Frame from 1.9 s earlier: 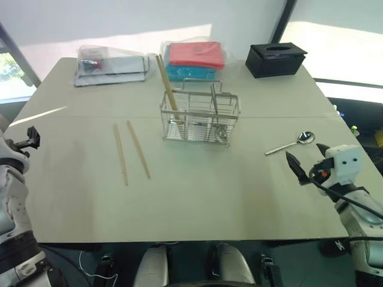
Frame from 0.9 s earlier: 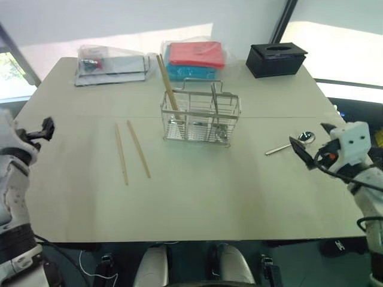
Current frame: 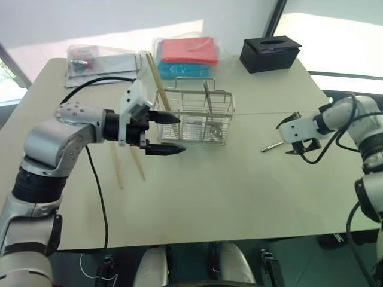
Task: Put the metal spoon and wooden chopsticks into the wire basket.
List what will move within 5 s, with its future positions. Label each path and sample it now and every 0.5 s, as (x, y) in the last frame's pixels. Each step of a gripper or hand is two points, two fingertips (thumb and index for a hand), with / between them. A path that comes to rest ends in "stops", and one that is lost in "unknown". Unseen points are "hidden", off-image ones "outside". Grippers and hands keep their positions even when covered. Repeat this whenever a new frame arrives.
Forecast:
metal spoon: (291, 142) (291, 142) (288, 140) (287, 139) (286, 138) (285, 137) (284, 128) (282, 85) (280, 42) (271, 22) (241, 78)
left gripper: (180, 121)/(186, 149) (180, 124)/(187, 153) (178, 117)/(187, 146) (178, 112)/(188, 140) (177, 109)/(187, 136) (174, 105)/(186, 132) (171, 100)/(184, 127) (164, 85)/(179, 109) (157, 69)/(175, 92) (150, 65)/(169, 86) (149, 64)/(167, 87)
right gripper: (285, 153)/(276, 128) (285, 156)/(272, 131) (285, 149)/(277, 134) (284, 143)/(280, 138) (282, 141)/(280, 138) (282, 140)/(279, 137) (282, 131)/(280, 127) (284, 89)/(283, 85) (286, 47)/(287, 43) (282, 27)/(284, 24) (258, 81)/(259, 78)

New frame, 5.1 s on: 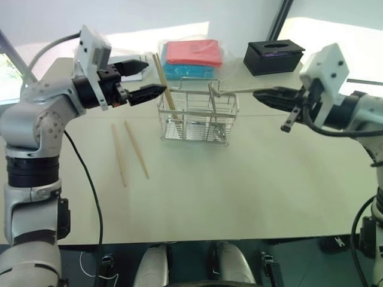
metal spoon: (235, 91) (235, 109) (218, 118) stops
wooden chopstick: (120, 154) (120, 154) (120, 154) (120, 154) (120, 154) (120, 154) (115, 156) (111, 118) (107, 52) (133, 38) (150, 59)
left gripper: (149, 65)/(167, 87) (152, 66)/(170, 88) (144, 63)/(163, 88) (69, 62)/(99, 62) (87, 116)/(117, 114) (97, 129)/(124, 127) (106, 133)/(114, 132) (103, 89)/(107, 88) (95, 15)/(99, 15) outside outside
right gripper: (253, 94)/(254, 91) (250, 106)/(256, 99) (242, 91)/(262, 65) (249, 90)/(269, 63) (231, 133)/(243, 101) (227, 142)/(238, 110) (226, 140)/(238, 109) (229, 144)/(241, 114) (235, 147)/(246, 118) (233, 148)/(246, 119) (231, 146)/(245, 117)
human hand: outside outside outside outside outside outside outside outside (378, 137)/(372, 133) (377, 139)/(370, 135) (373, 141)/(365, 137)

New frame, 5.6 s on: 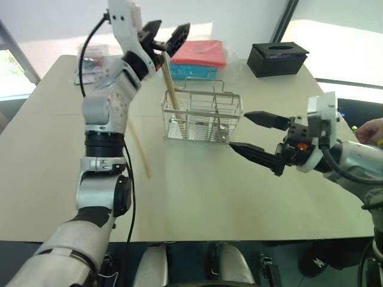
wooden chopstick: (138, 149) (138, 149) (138, 149) (138, 149) (138, 149) (137, 145) (125, 124) (154, 86) (180, 61) (190, 85) (190, 85)
left gripper: (161, 20)/(190, 23) outside (43, 48)/(80, 47) (110, 114)/(141, 113) (123, 129)/(150, 127) (124, 124)/(138, 123) (114, 104)/(119, 103) (147, 47)/(151, 46) (173, 10)/(181, 11) (162, 41)/(188, 46) (109, 38)/(134, 61)
right gripper: (229, 143)/(244, 115) (223, 145)/(236, 114) (221, 146)/(234, 116) (221, 147)/(234, 119) (218, 150)/(233, 122) (220, 150)/(235, 122) (222, 149)/(236, 122) (222, 148)/(237, 121) (222, 147)/(239, 121) (225, 144)/(242, 119) (242, 139)/(257, 115)
human hand: (367, 143)/(358, 139) (368, 139)/(359, 137) (367, 140)/(358, 138) (368, 143)/(359, 140) (375, 147)/(365, 144) (375, 149)/(366, 145) (376, 151)/(368, 147) (377, 150)/(370, 146) (378, 150)/(371, 146) (378, 150)/(371, 146) (381, 142)/(375, 139)

